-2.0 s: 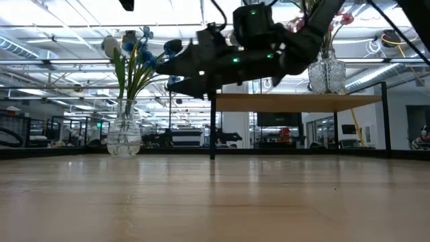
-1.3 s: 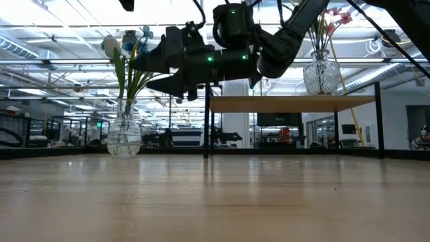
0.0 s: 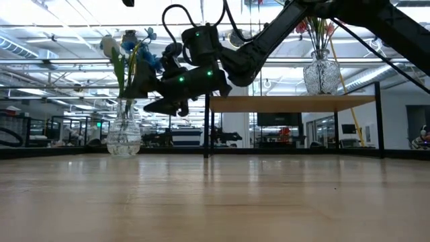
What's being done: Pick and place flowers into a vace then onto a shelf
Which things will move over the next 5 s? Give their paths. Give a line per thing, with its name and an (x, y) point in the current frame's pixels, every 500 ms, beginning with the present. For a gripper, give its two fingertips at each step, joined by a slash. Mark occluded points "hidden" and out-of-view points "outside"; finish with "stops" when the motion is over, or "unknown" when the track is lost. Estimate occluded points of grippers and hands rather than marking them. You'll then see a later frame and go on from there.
glass vase with blue and white flowers: (128, 96) (128, 96) (128, 96) (128, 96) (128, 96) (126, 96) (123, 96) (120, 95) (119, 90) (126, 70) (140, 41)
robot's right gripper: (126, 97)/(147, 111) (121, 102)/(142, 115) (121, 106)/(142, 118) (119, 102)/(139, 113) (119, 103)/(138, 114) (121, 105)/(136, 115) (124, 108)/(132, 112) (117, 106)/(125, 110) (112, 106)/(121, 110) (117, 81)/(125, 85) (132, 58)/(140, 62)

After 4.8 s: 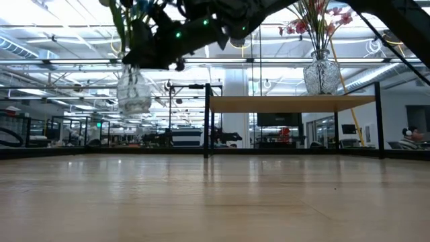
glass vase with blue and white flowers: (135, 49) (149, 28) (169, 22) (212, 19) (239, 31) (245, 45) (245, 50) stops
robot's right gripper: (127, 65)/(135, 69) (144, 43)/(151, 47) (158, 28)/(164, 33) (208, 18)/(213, 23) (234, 45)/(239, 49) (238, 54)/(243, 58) (236, 61)/(242, 65) (236, 62)/(241, 66) (236, 62)/(241, 67) (233, 58)/(240, 64) (230, 54)/(240, 63)

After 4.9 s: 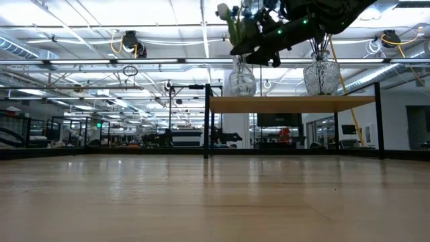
glass vase with blue and white flowers: (243, 51) (245, 48) (247, 47) (247, 47) (251, 42) (252, 44) stops
robot's right gripper: (231, 55)/(240, 63) (227, 52)/(238, 61) (229, 58)/(241, 65) (232, 67)/(244, 74) (237, 63)/(248, 70) (241, 68)/(252, 73) (242, 61)/(253, 66) (243, 58)/(255, 61) (248, 64)/(260, 66) (256, 58)/(265, 64) (315, 48)/(303, 65)

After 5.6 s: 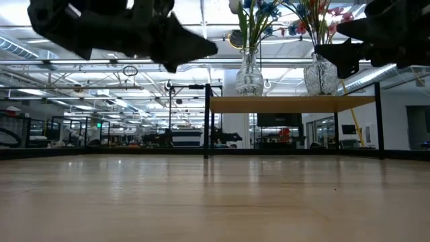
robot's left gripper: (220, 48)/(220, 45) (166, 59)/(165, 56) (136, 47)/(134, 44) (114, 56)/(112, 54) (104, 57)/(101, 54) (106, 58)/(104, 55) (109, 59)/(109, 56) stops
robot's right gripper: (338, 45)/(318, 63) (328, 62)/(314, 76) (326, 70)/(314, 83) (327, 73)/(315, 85) (325, 73)/(315, 86) (321, 73)/(314, 85) (315, 70)/(313, 85) stops

